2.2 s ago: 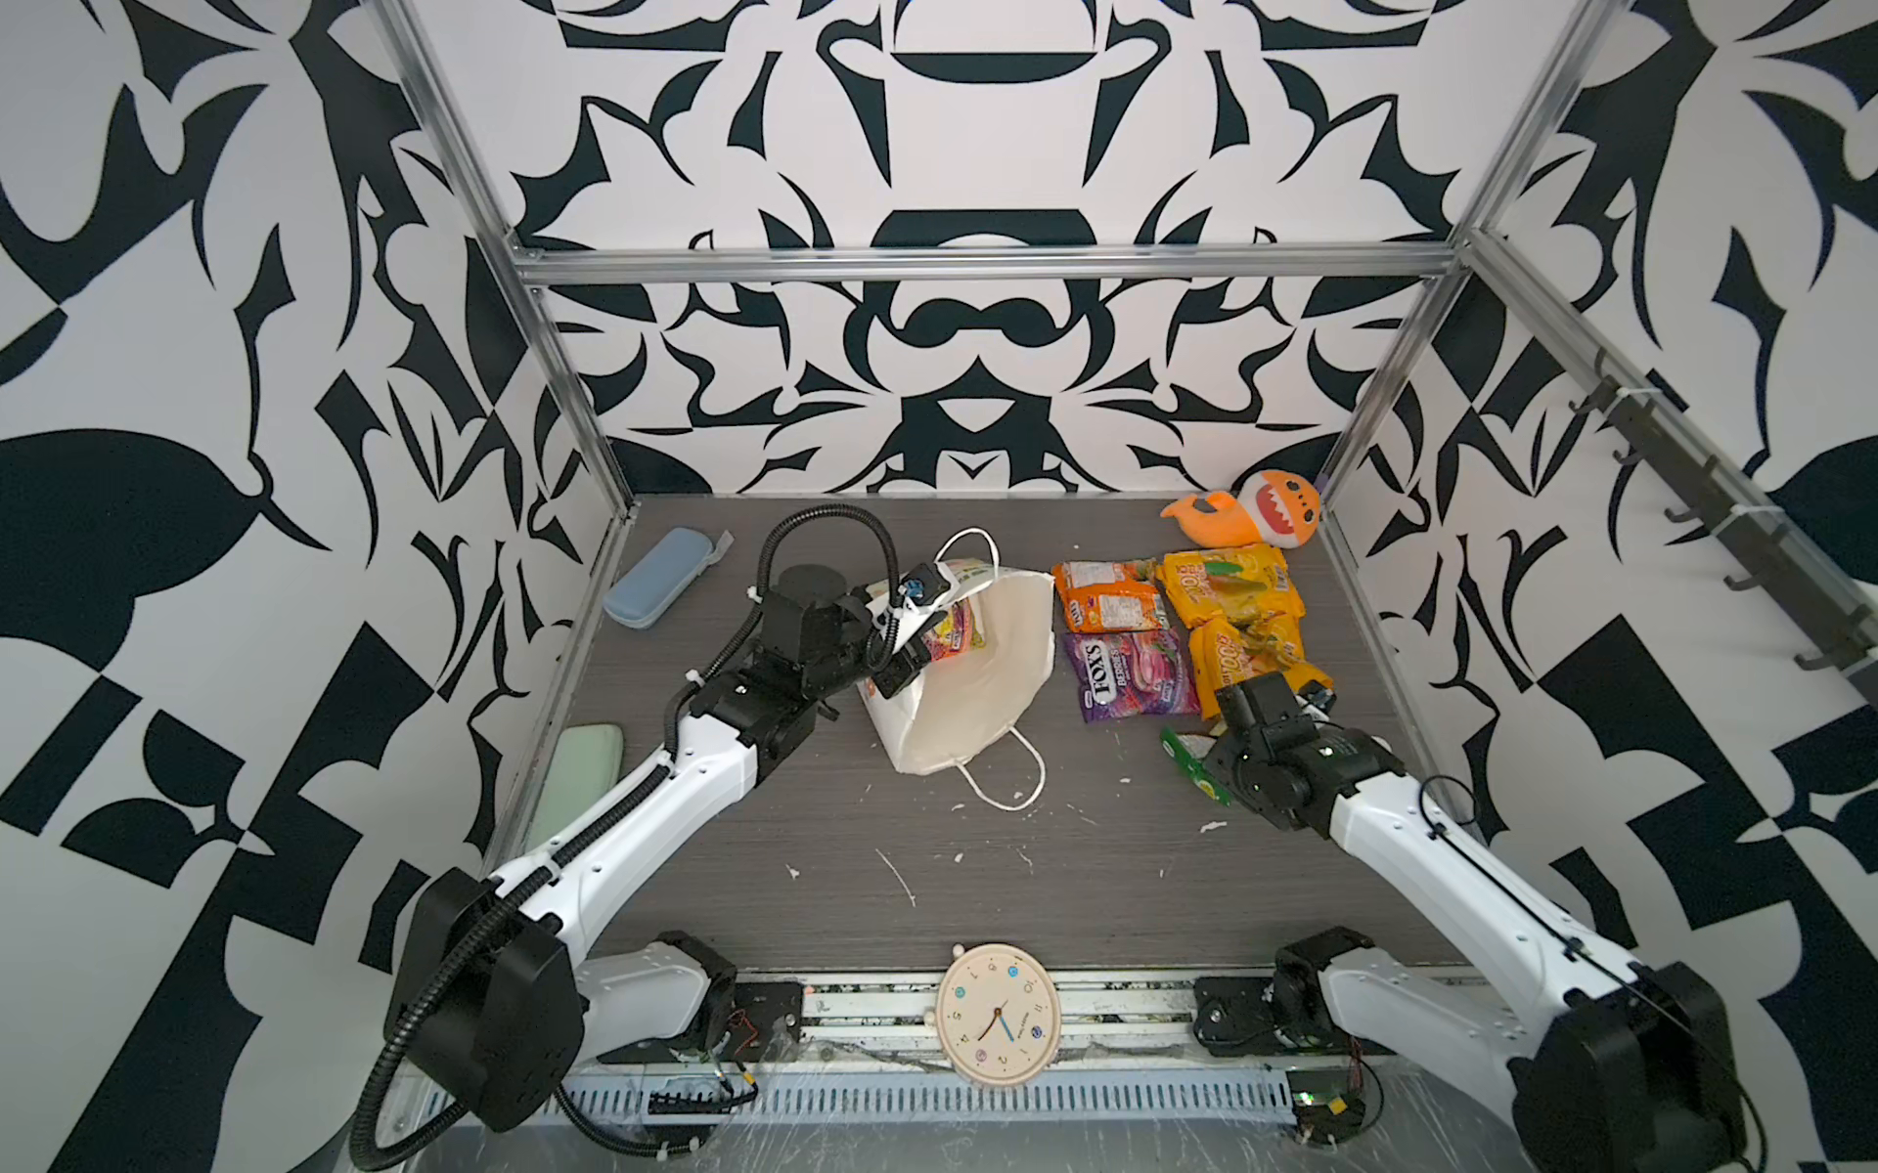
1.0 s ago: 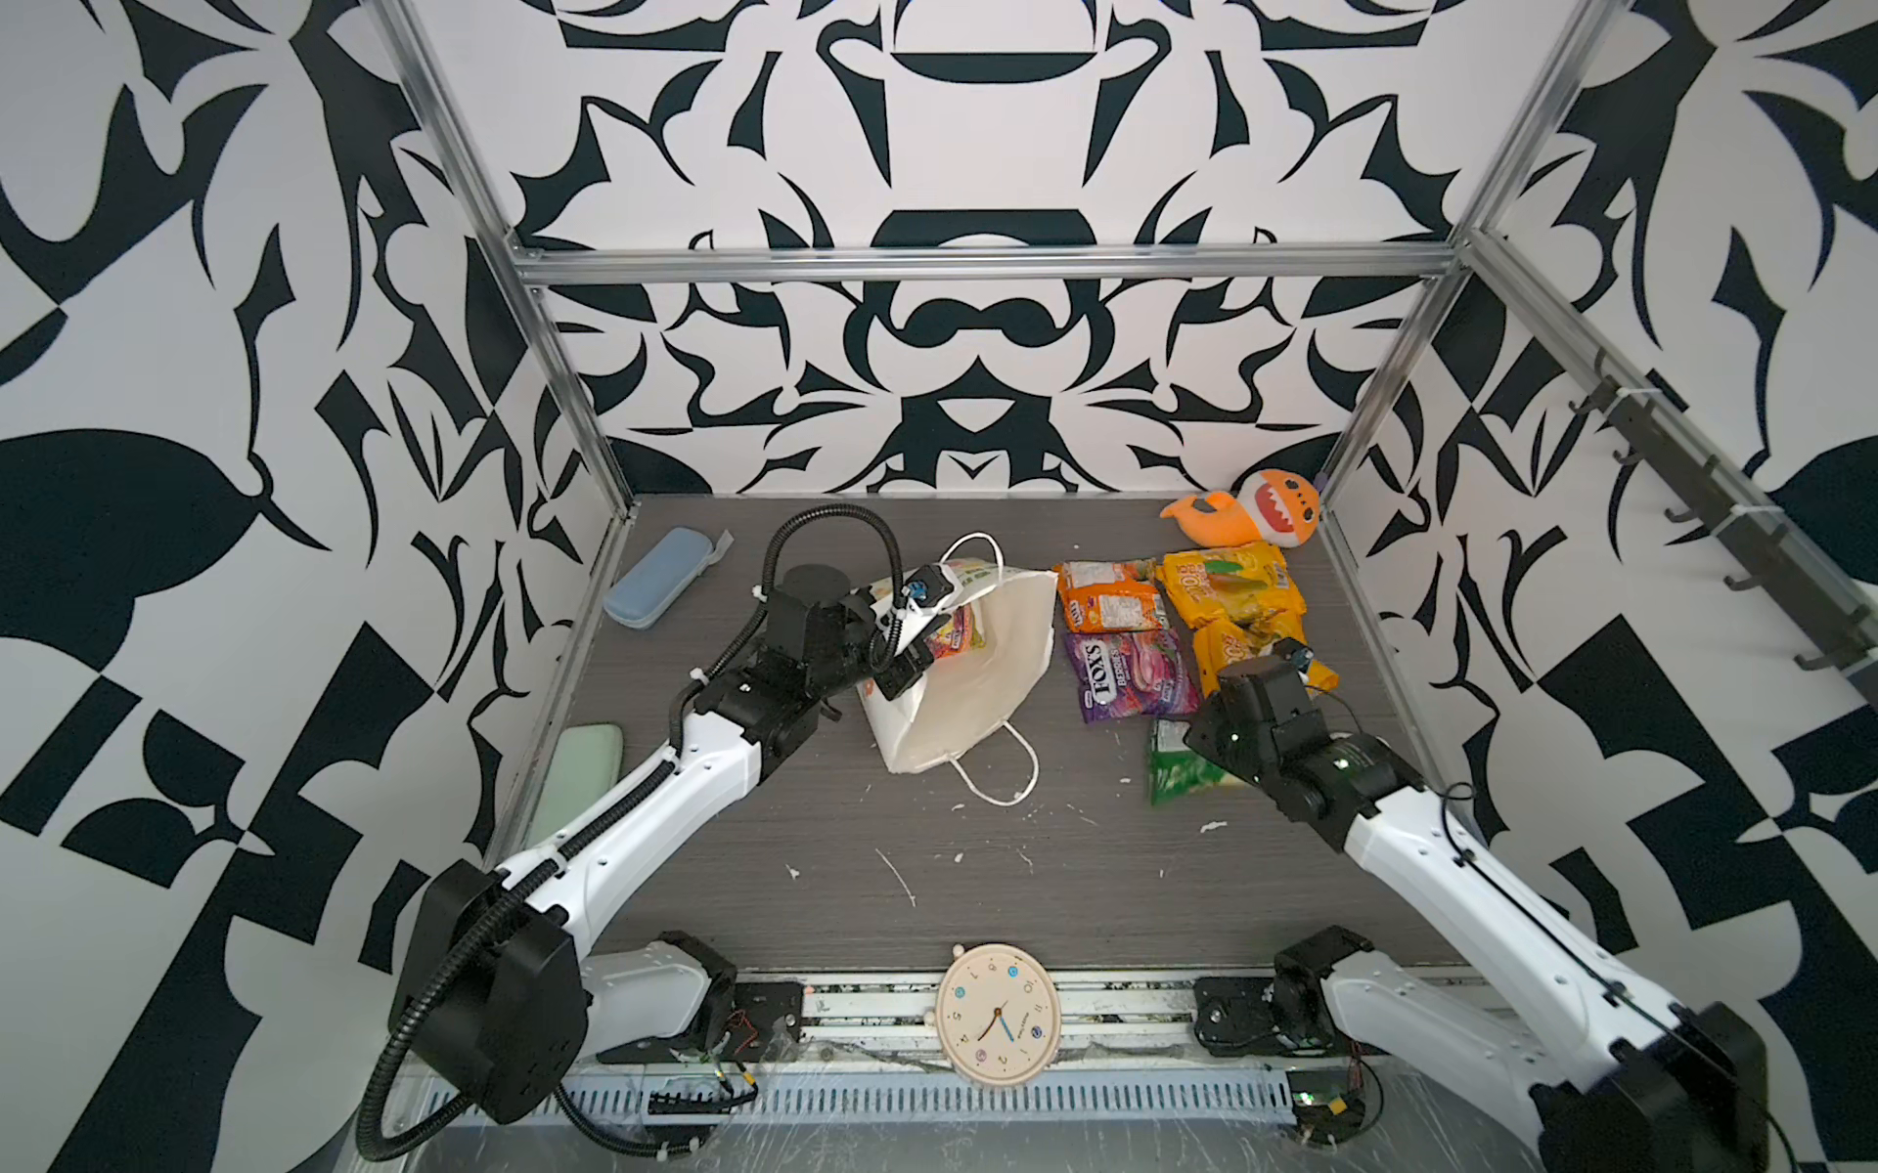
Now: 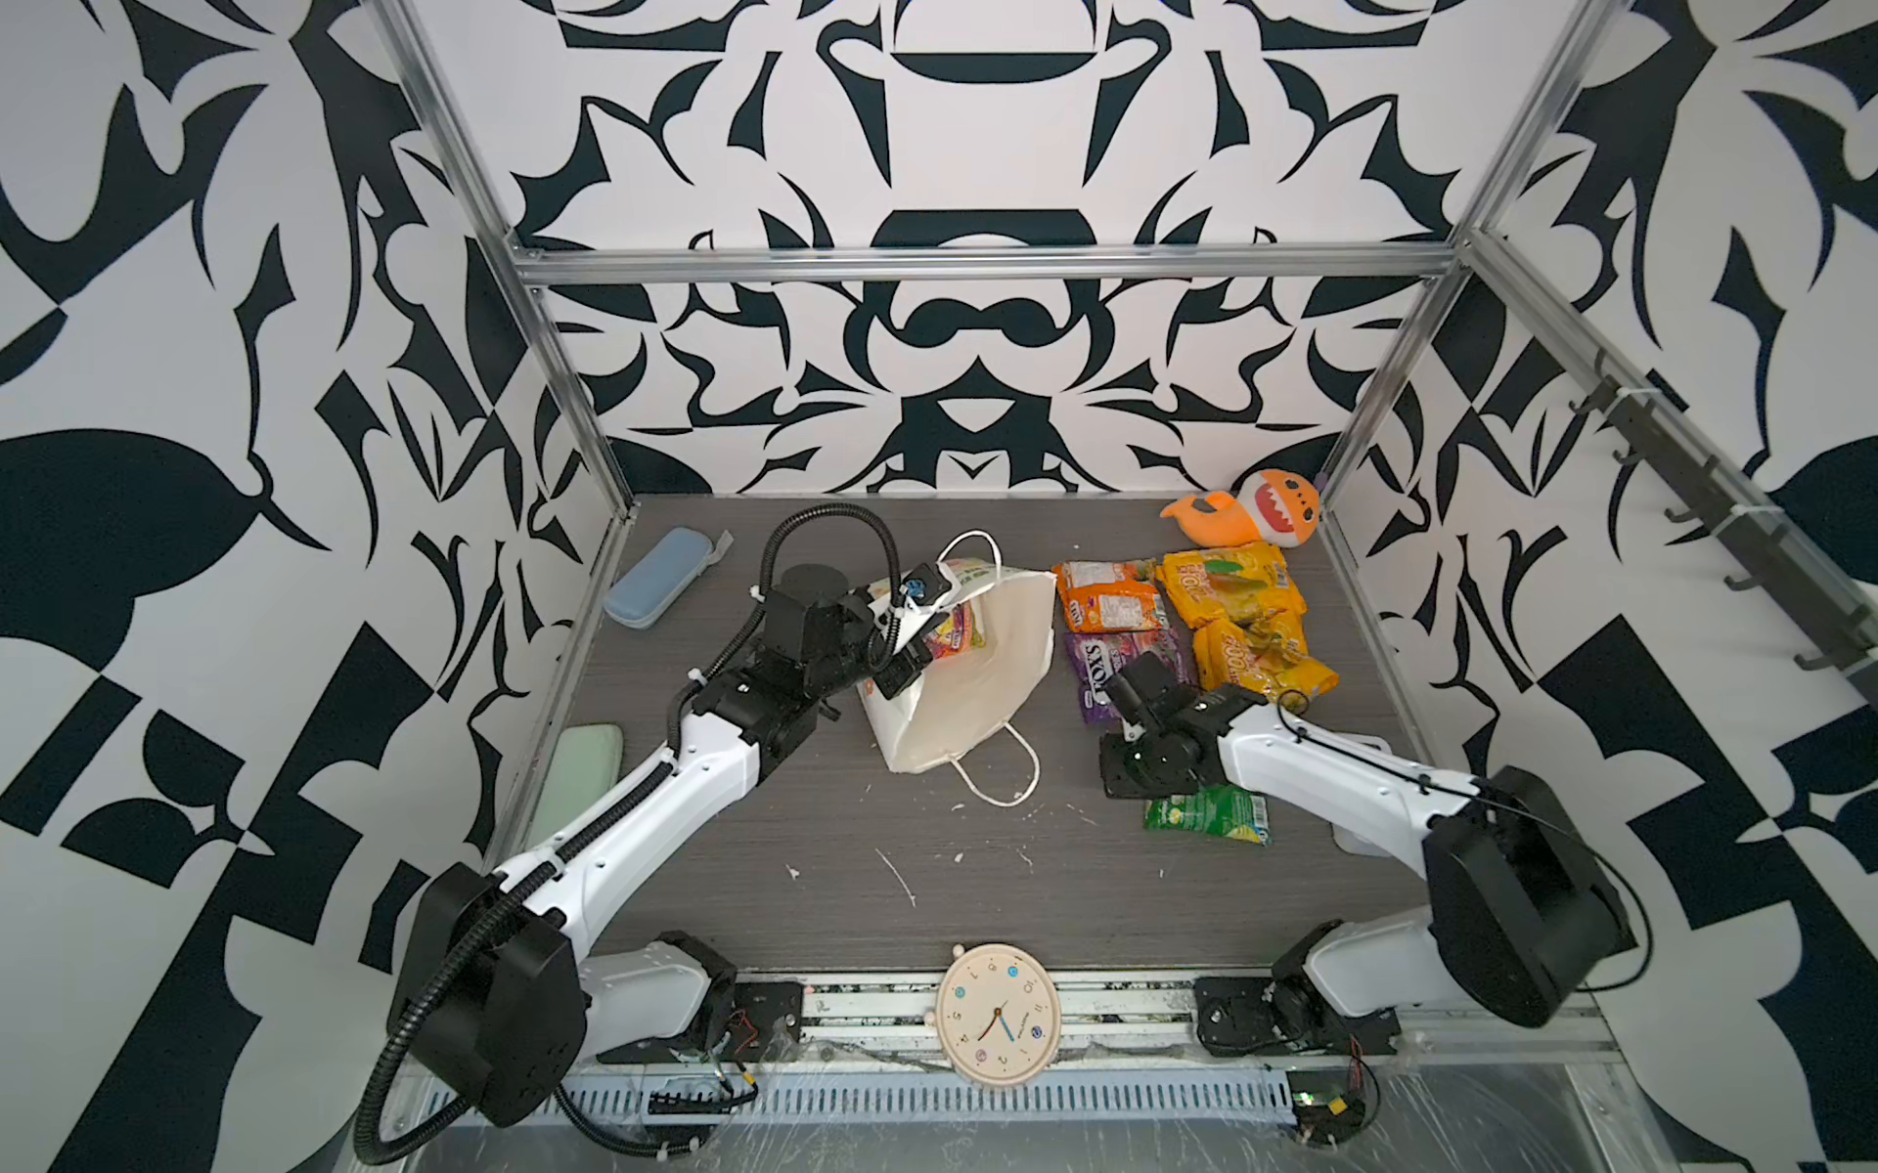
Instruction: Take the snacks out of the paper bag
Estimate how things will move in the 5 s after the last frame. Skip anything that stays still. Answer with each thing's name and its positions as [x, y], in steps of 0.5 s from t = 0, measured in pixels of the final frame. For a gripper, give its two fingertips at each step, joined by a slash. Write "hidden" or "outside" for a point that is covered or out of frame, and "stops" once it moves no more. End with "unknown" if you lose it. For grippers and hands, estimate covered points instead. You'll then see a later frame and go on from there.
white paper bag: [959, 666] [959, 666] [959, 666] [959, 663] [959, 660] [962, 657] [965, 651] [961, 644] [958, 638] stops
green snack packet: [1206, 789] [1235, 787] [1250, 783] stops
robot's right gripper: [1121, 780]/[1127, 780] [1179, 801]/[1180, 801] [1168, 758]/[1182, 761] [1002, 687]/[1003, 686] [972, 684]/[973, 683] [954, 667]/[972, 660] [938, 651]/[974, 646] [927, 633]/[965, 631] [925, 623]/[926, 623] [924, 608]/[925, 608] [933, 607]/[934, 607]

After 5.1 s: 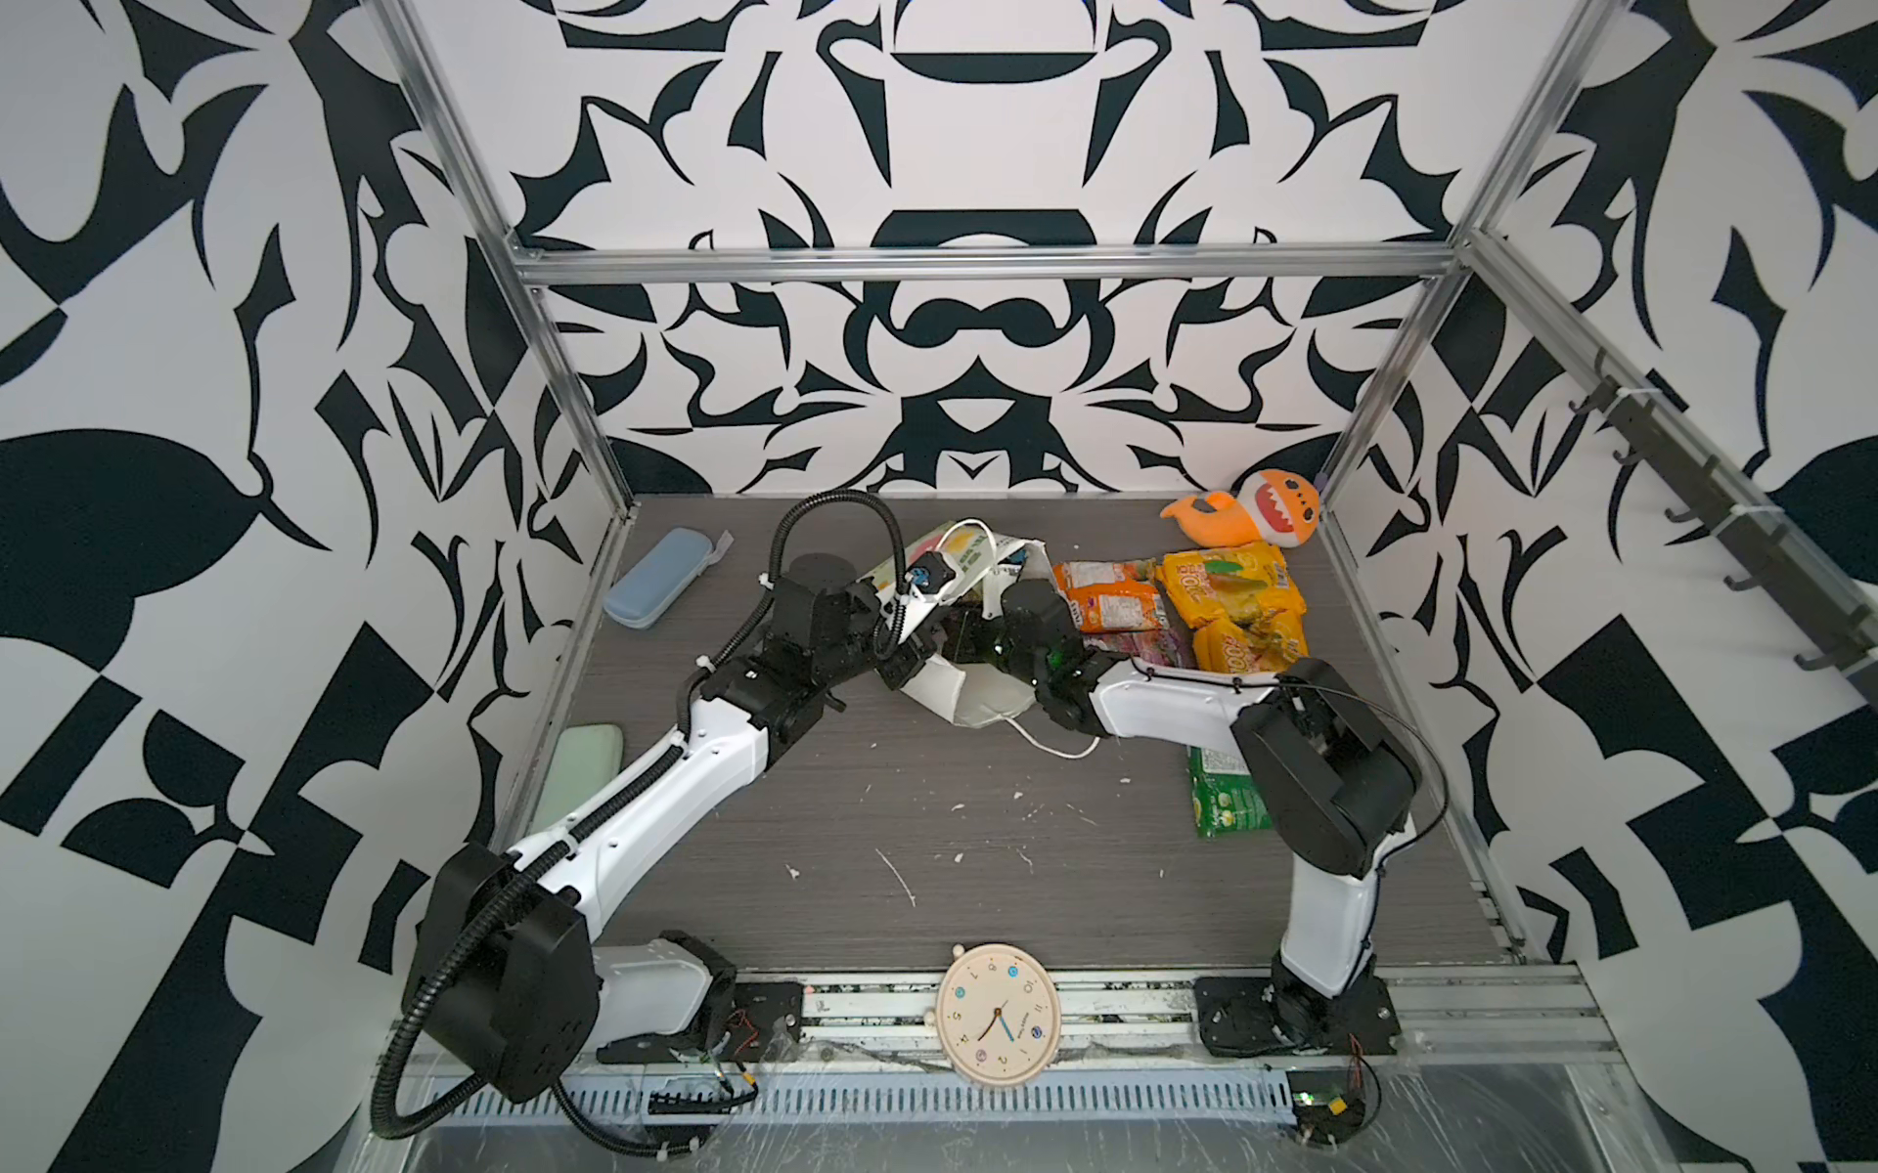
robot's right gripper: [941, 609]/[941, 609] [934, 611]/[978, 608] [906, 618]/[940, 609] [921, 614]/[963, 602] [898, 580]/[914, 575] [912, 602]/[913, 601] [923, 612]/[924, 612] [945, 624]/[961, 629] [926, 606]/[973, 623] [937, 602]/[942, 603] [945, 605]/[946, 605]

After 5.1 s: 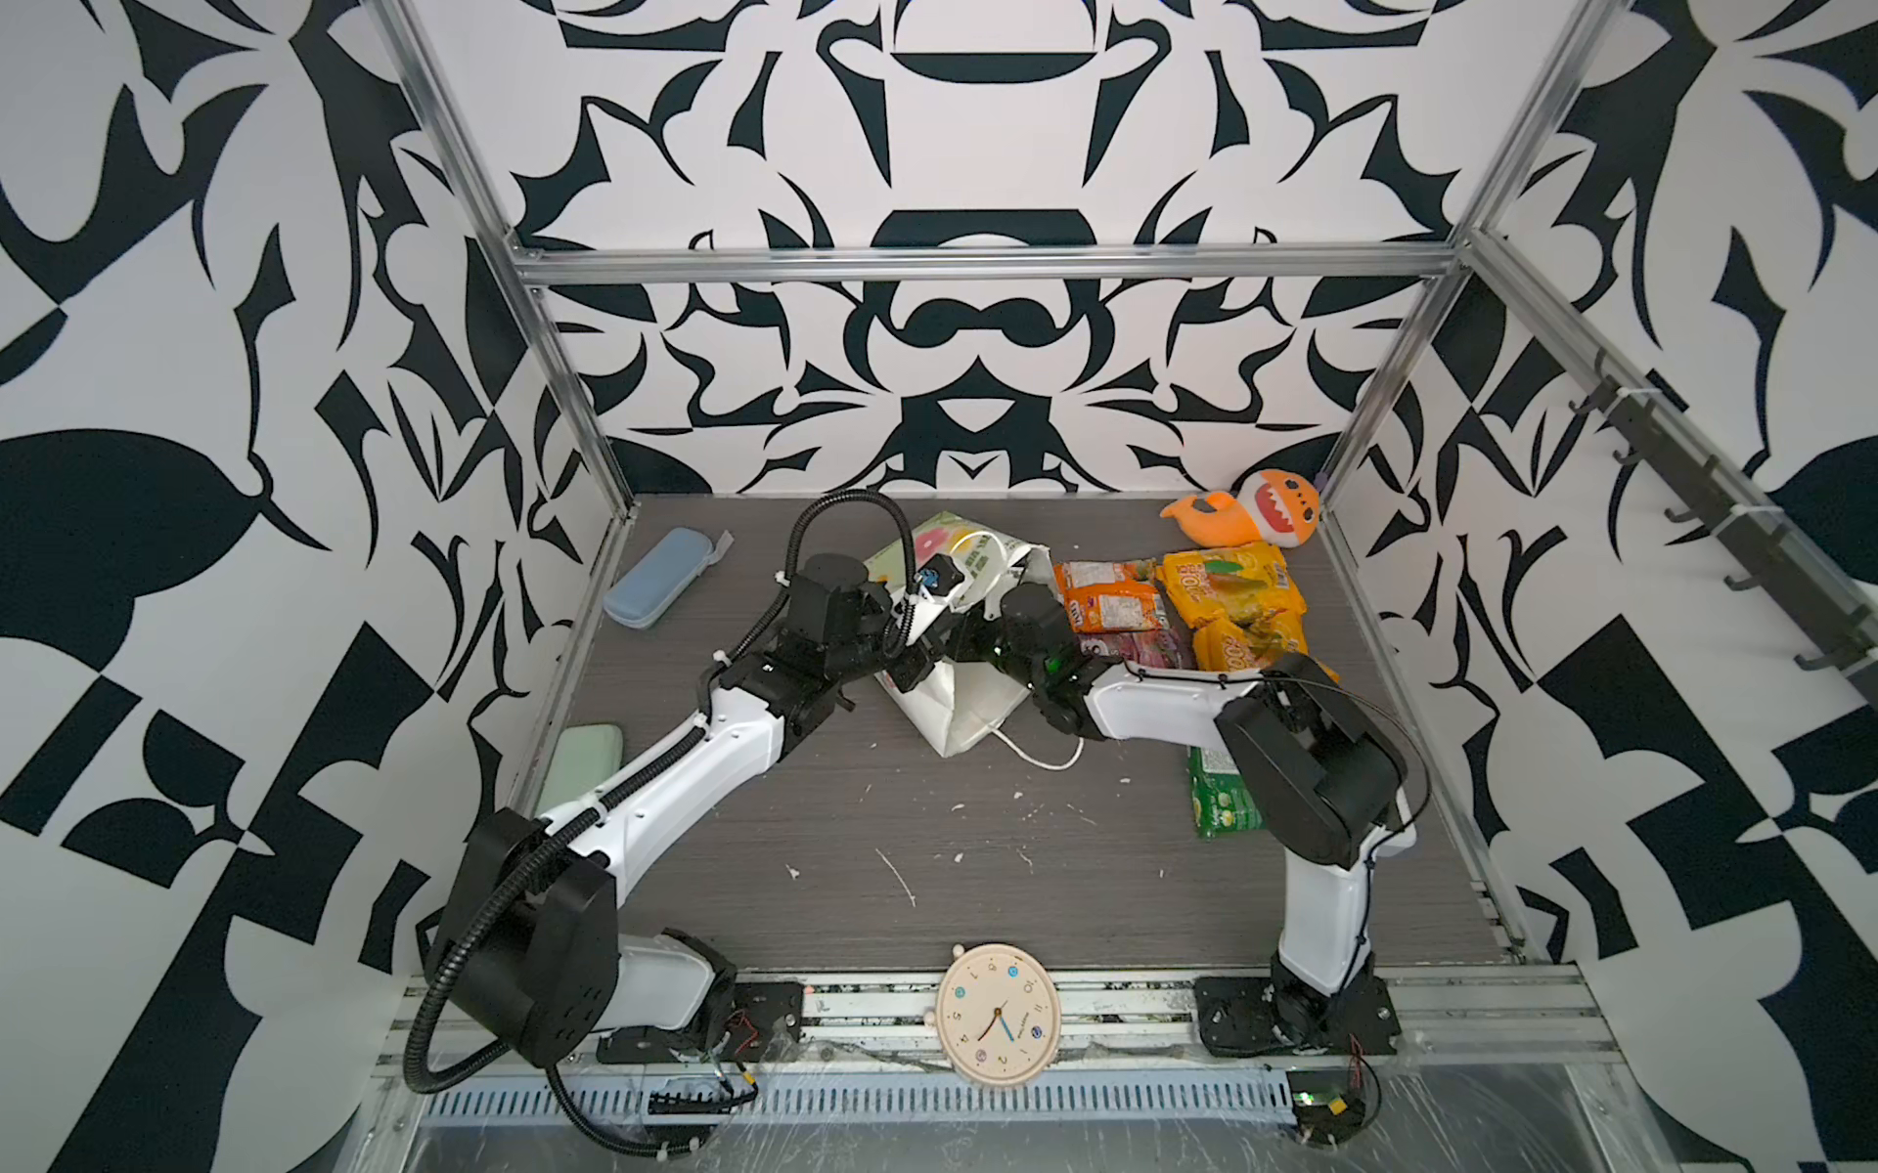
robot's right gripper: [947, 605]/[947, 605] [955, 601]/[976, 602] [915, 603]/[940, 603] [928, 634]/[950, 632] [917, 621]/[942, 617] [879, 617]/[896, 616] [893, 636]/[894, 636] [922, 641]/[922, 641] [936, 643]/[951, 644] [889, 616]/[941, 622] [867, 583]/[871, 584]

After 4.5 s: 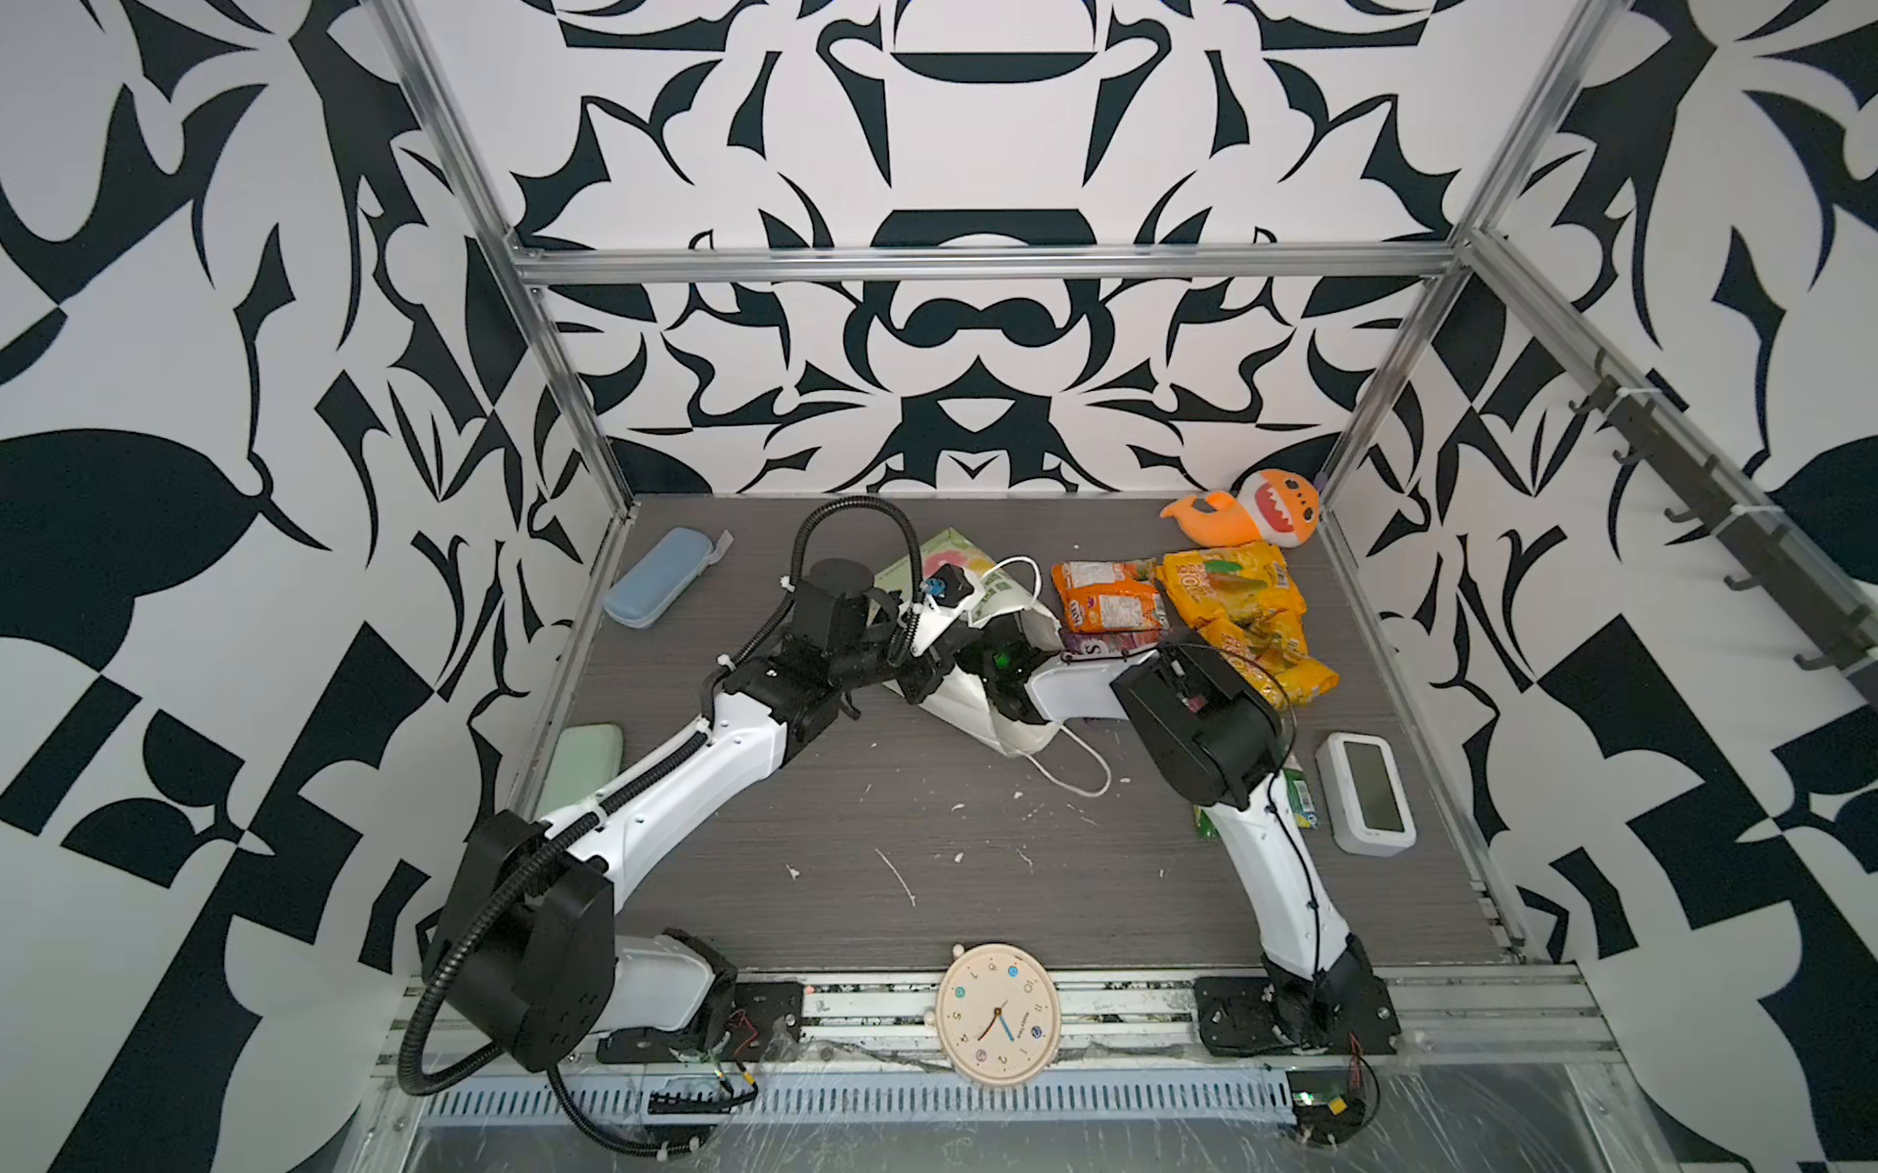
white paper bag: [962, 636] [932, 605] [955, 616] [965, 630] [965, 635] [971, 624] [969, 597] [957, 588] [959, 593] [954, 595] [921, 604]
robot's right gripper: [885, 613]/[936, 620] [868, 582]/[869, 583] [900, 590]/[900, 591] [929, 610]/[929, 611] [937, 622]/[955, 626] [910, 592]/[942, 607] [892, 570]/[916, 597] [894, 571]/[895, 572] [926, 589]/[926, 590] [951, 606]/[952, 607] [976, 630]/[977, 631]

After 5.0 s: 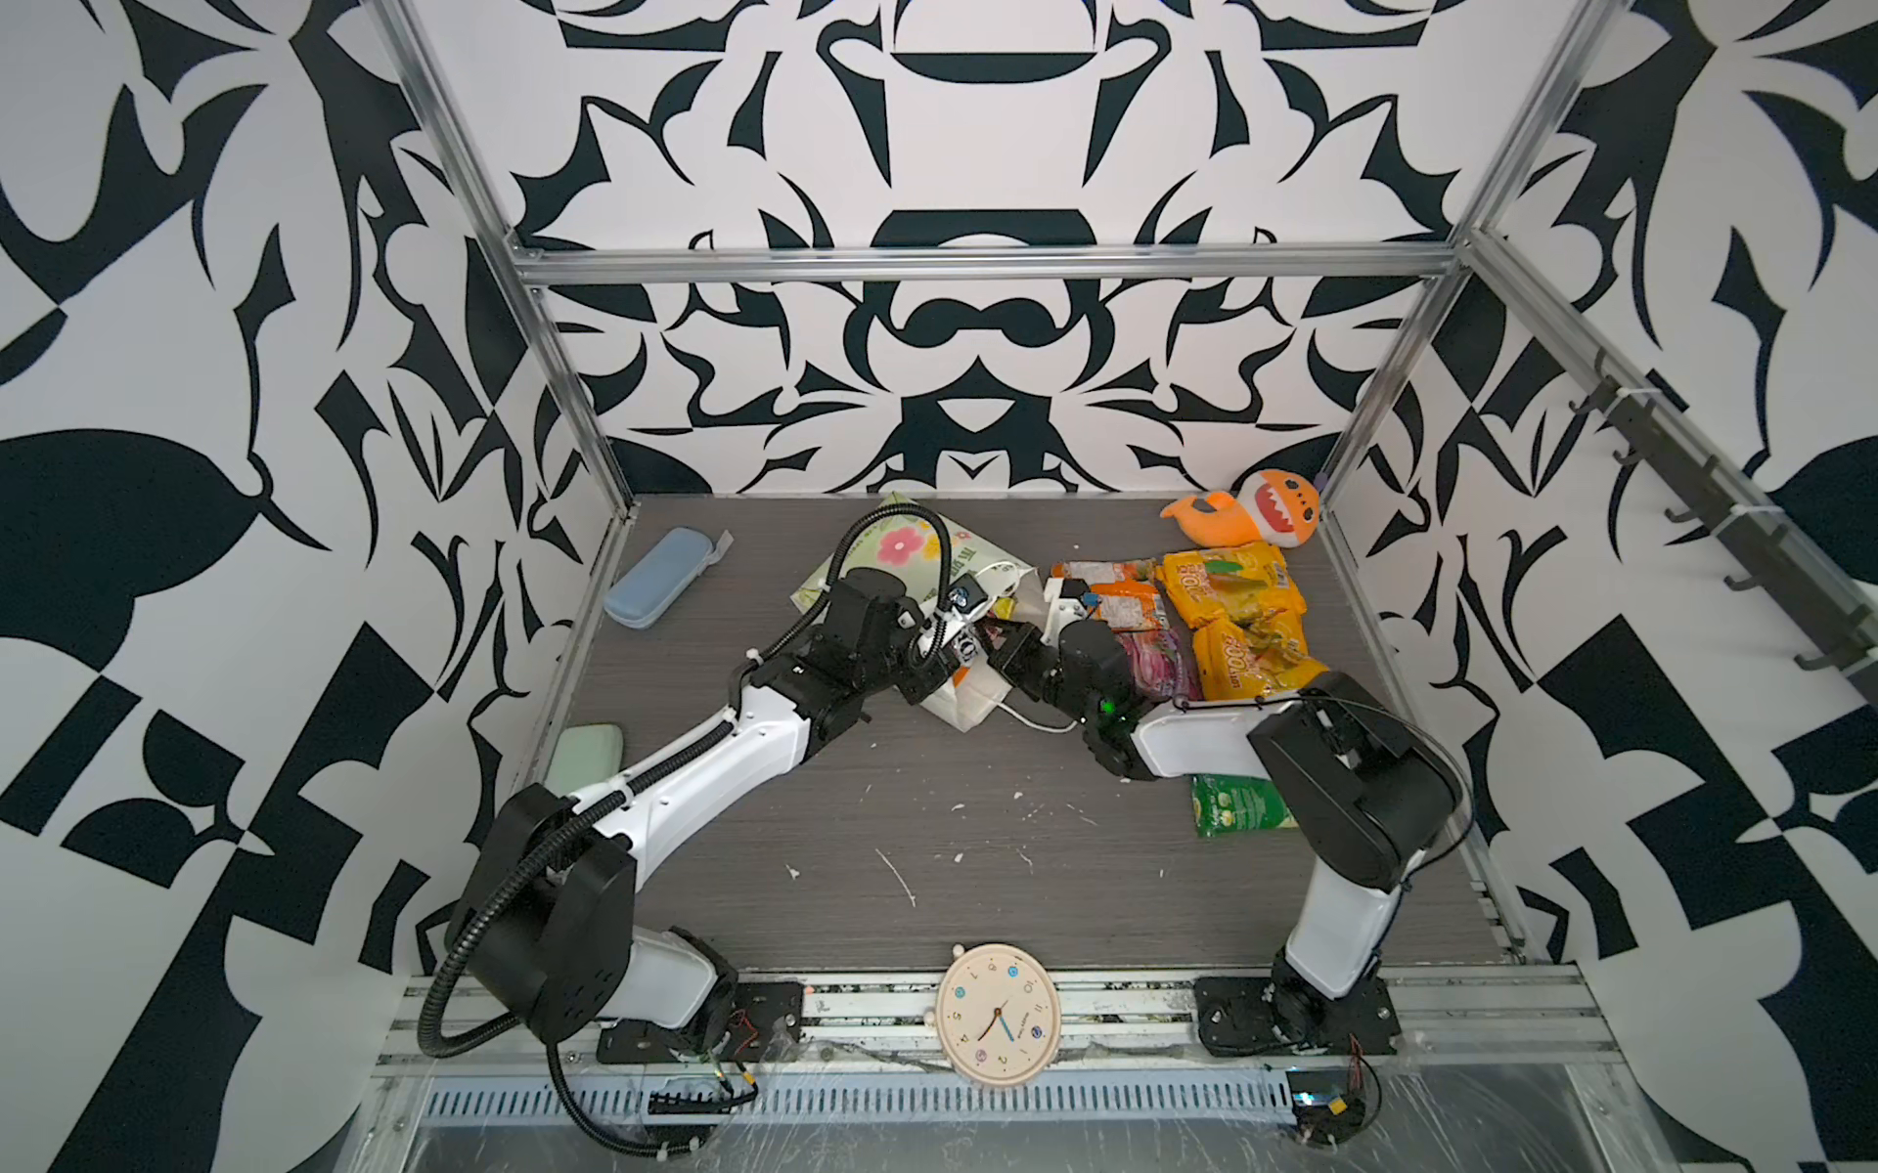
white paper bag: [921, 604] [915, 597] [948, 572] [951, 629] [955, 620] stops
orange Fox's candy packet: [977, 630] [1016, 614] [1104, 569] [1100, 633] [1058, 518] [1040, 429] [1086, 489] [1137, 674] [1137, 777] [1139, 788] [1142, 792]
robot's left gripper: [952, 628]/[953, 630] [921, 593]/[922, 595] [877, 493]/[879, 493] [870, 550]/[873, 550] [888, 554]/[890, 554] [850, 535]/[913, 547] [762, 513]/[847, 531] [833, 661]/[895, 707] [917, 708]/[963, 768] [918, 695]/[964, 758] [915, 691]/[962, 754]
robot's right gripper: [976, 630]/[977, 631] [1015, 628]/[1016, 628] [1121, 550]/[1122, 550] [1138, 654]/[1139, 654] [1049, 526]/[1050, 526] [1041, 433]/[1041, 433] [1115, 442]/[1116, 443] [1168, 717]/[1170, 717] [1145, 779]/[1146, 779] [1140, 777]/[1172, 768] [1143, 787]/[1144, 787]

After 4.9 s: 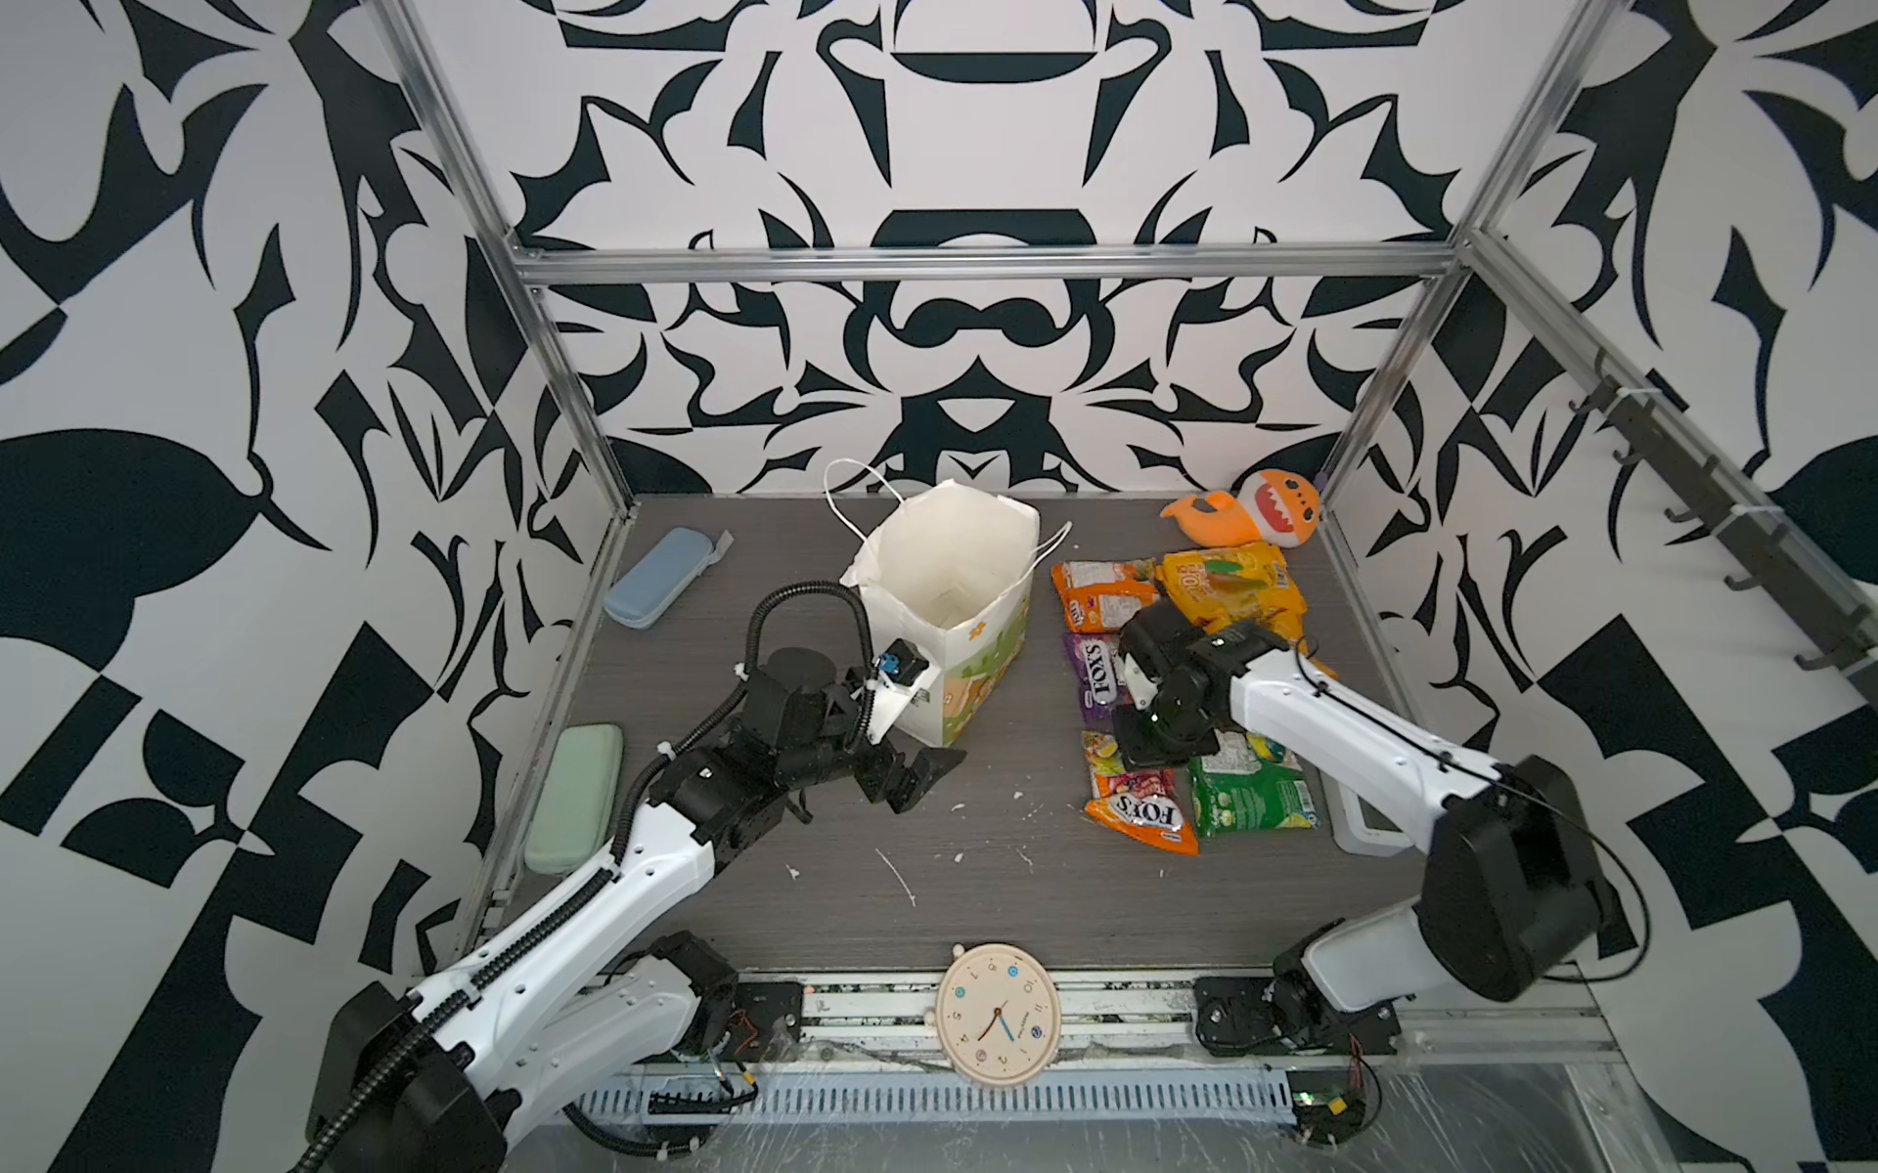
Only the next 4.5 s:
robot's left gripper: [915, 691]/[962, 754] [913, 690]/[961, 752] [903, 679]/[954, 741] [817, 664]/[894, 713] [660, 712]/[749, 699] [640, 717]/[720, 693] [666, 692]/[743, 676] [665, 656]/[740, 641] stops
robot's right gripper: [1137, 762]/[1139, 762] [1136, 778]/[1137, 778] [1121, 791]/[1122, 791] [1136, 668]/[1174, 664] [1225, 695]/[1287, 703] [1226, 695]/[1284, 705] [1199, 680]/[1254, 682] [1196, 664]/[1258, 667] stops

